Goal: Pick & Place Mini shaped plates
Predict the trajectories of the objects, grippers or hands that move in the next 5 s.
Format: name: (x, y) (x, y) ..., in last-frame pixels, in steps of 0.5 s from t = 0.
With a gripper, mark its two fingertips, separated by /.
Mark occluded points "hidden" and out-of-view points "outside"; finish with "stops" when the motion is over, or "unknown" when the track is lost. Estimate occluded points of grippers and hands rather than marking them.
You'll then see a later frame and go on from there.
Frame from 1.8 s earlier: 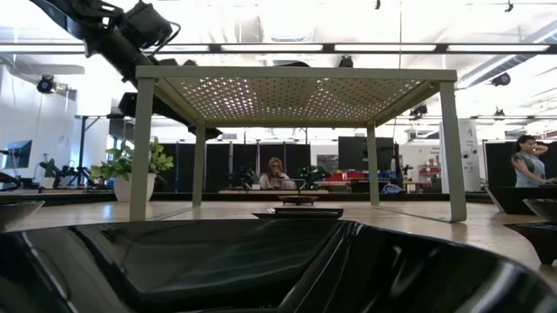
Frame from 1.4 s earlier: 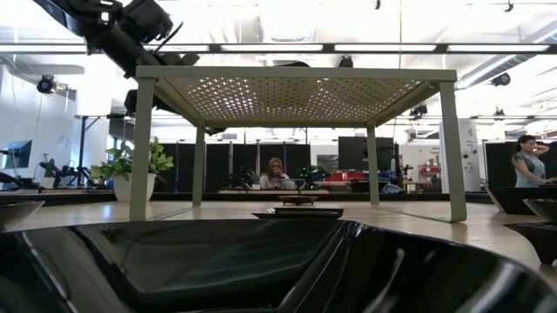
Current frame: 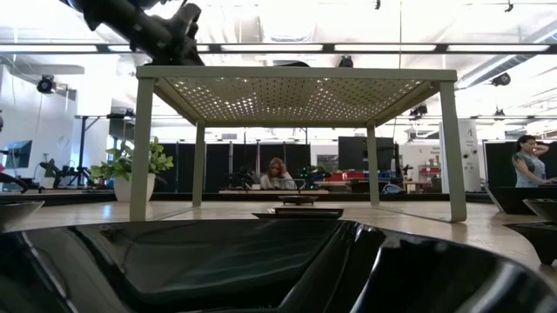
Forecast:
robot's left gripper: (213, 81)/(213, 81) (211, 70)/(211, 70) (194, 78)/(194, 78) (189, 83)/(189, 83) (190, 88)/(190, 88) (190, 89)/(190, 89) (190, 89)/(190, 89) (190, 91)/(193, 85) (207, 46)/(209, 40) (212, 32)/(212, 26) (206, 9)/(204, 3)

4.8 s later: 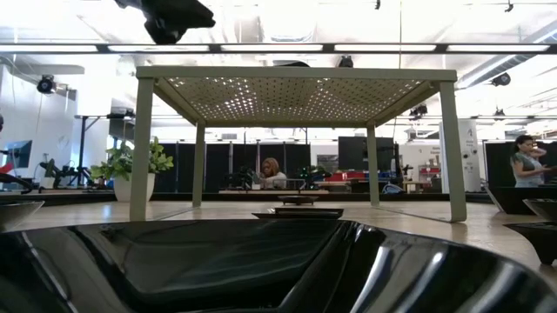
black square dish: (523, 200) (523, 200) (523, 200) (523, 200) (523, 200) (523, 200) (523, 200) (523, 200) (517, 185) (503, 152) (463, 85)
robot's left gripper: (211, 19)/(210, 13) outside outside outside outside outside outside outside stops
robot's right gripper: outside outside (462, 28)/(460, 36) (505, 85)/(511, 87) (519, 126)/(522, 129) (530, 162)/(532, 163) (535, 186)/(538, 186) (532, 194)/(533, 194) (533, 197)/(533, 197) (510, 155)/(510, 155) (459, 66)/(459, 66)

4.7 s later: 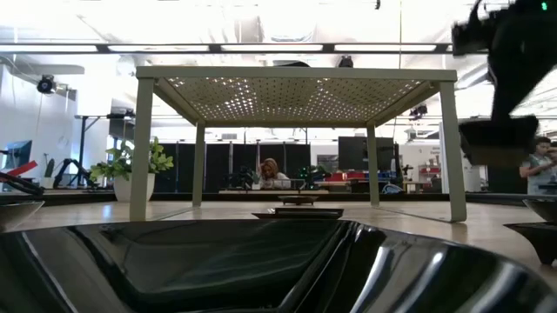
black square dish: (499, 142) (445, 57) (380, 40) (315, 28) (288, 45) (291, 47) (289, 59) (286, 71) stops
robot's left gripper: outside outside outside outside outside outside outside outside (159, 7)/(153, 0) (100, 42)/(88, 36) (57, 132)/(43, 130)
robot's right gripper: (494, 123)/(494, 123) (439, 40)/(439, 40) (375, 24)/(375, 24) (310, 7)/(310, 7) (286, 30)/(286, 30) (289, 31)/(289, 31) (288, 35)/(288, 36) (288, 31)/(289, 35) outside outside outside

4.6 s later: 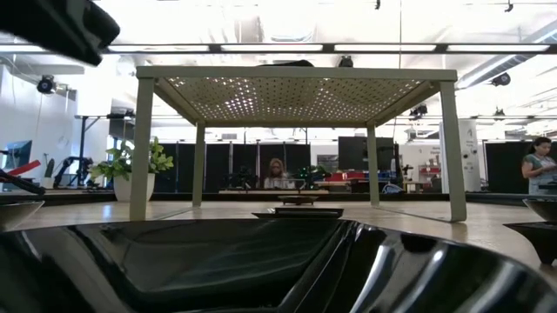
black oval dish: (9, 215) (10, 214) (10, 214) (11, 213) (11, 213) (8, 215) (24, 152) (76, 79) (174, 15) (207, 1) (224, 1)
robot's left gripper: (93, 58)/(81, 53) (53, 143)/(40, 142) (25, 183)/(12, 184) (19, 202)/(6, 204) (6, 210)/outside outside (29, 144)/(29, 144) (92, 32)/(92, 32) outside outside outside

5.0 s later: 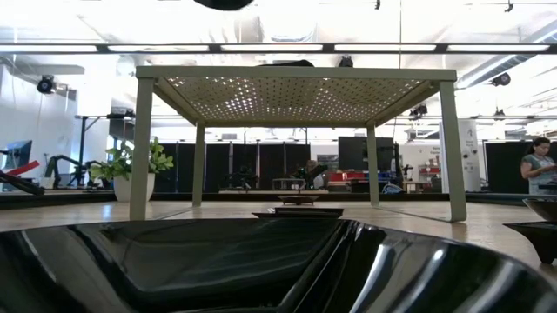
black oval dish: (224, 1) (228, 1) (232, 1) (237, 0) (242, 0) (252, 0) (250, 0) hidden hidden hidden (315, 6)

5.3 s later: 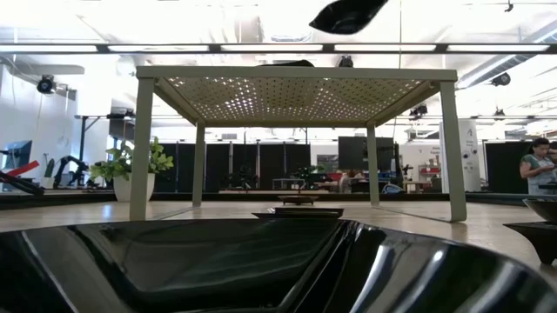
black oval dish: (349, 14) (369, 48) (368, 58) (373, 62) (378, 66) stops
robot's right gripper: (358, 8)/(358, 8) (376, 40)/(376, 40) (377, 54)/(377, 54) (373, 56)/(373, 56) (373, 57)/(373, 57) (370, 56)/(375, 60) (395, 19)/(396, 22) outside outside outside outside

